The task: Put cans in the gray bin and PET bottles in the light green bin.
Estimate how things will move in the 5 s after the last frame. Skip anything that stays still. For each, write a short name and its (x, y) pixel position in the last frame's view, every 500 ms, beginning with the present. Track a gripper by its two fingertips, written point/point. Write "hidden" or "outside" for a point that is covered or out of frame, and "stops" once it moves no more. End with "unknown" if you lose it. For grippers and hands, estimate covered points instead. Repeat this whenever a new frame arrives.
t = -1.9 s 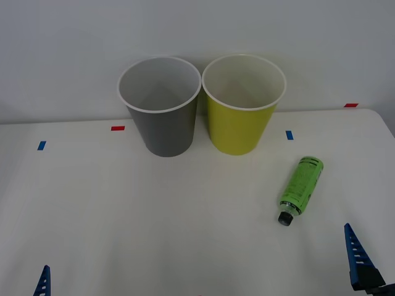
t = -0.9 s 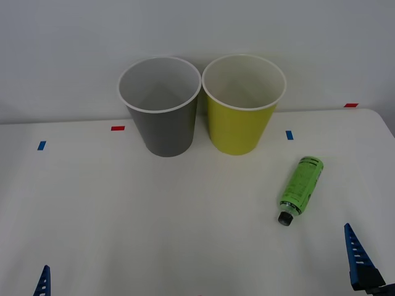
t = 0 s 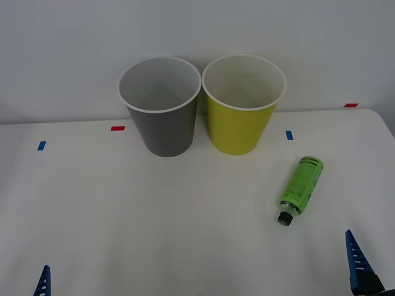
robot's right gripper: (351, 234)/outside (358, 231)/outside (345, 209)/(394, 213) (332, 176)/(373, 187) (324, 165)/(361, 184) (317, 175)/(356, 196) (312, 174)/(349, 193) (298, 171)/(334, 192) (302, 160)/(337, 181) (291, 162)/(324, 183) (294, 164)/(328, 183)

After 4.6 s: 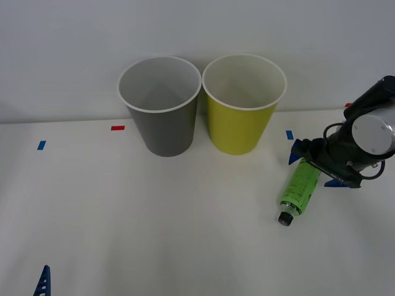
green-labeled PET bottle: (302, 188) (302, 188) (302, 188) (302, 188) (302, 188) (305, 190) (314, 184) (324, 172) (328, 153) (326, 127) (318, 95)
robot's right gripper: (291, 163)/(324, 183) (294, 165)/(328, 184) (291, 168)/(325, 186) (288, 170)/(322, 186) (287, 171)/(316, 185) (302, 176)/(307, 178) (308, 171)/(314, 174) (317, 155)/(323, 157) (315, 133)/(321, 132) (310, 105)/(316, 103) (304, 70)/(312, 67)

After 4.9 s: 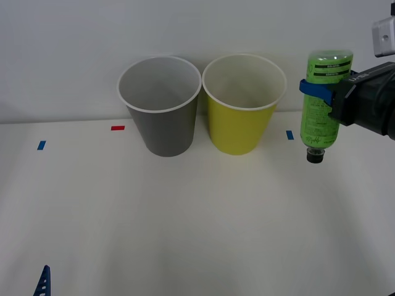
green-labeled PET bottle: (322, 102) (308, 76) (290, 39) (276, 27) (261, 15) (250, 10) (238, 92) (234, 105) (235, 112) stops
robot's right gripper: (307, 76)/(315, 74) (293, 46)/(302, 44) outside outside outside outside outside outside (250, 9)/outside (282, 59)/(333, 50) (303, 99)/(354, 89)

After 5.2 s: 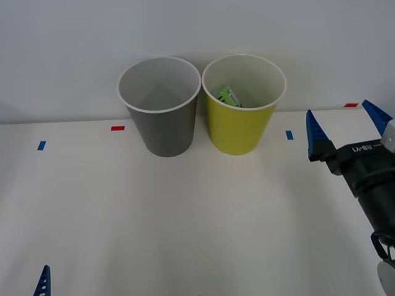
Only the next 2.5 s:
robot's right gripper: (312, 115)/(364, 106) (327, 154)/(382, 143) (347, 205)/outside (351, 234)/outside (353, 239)/outside (353, 239)/outside

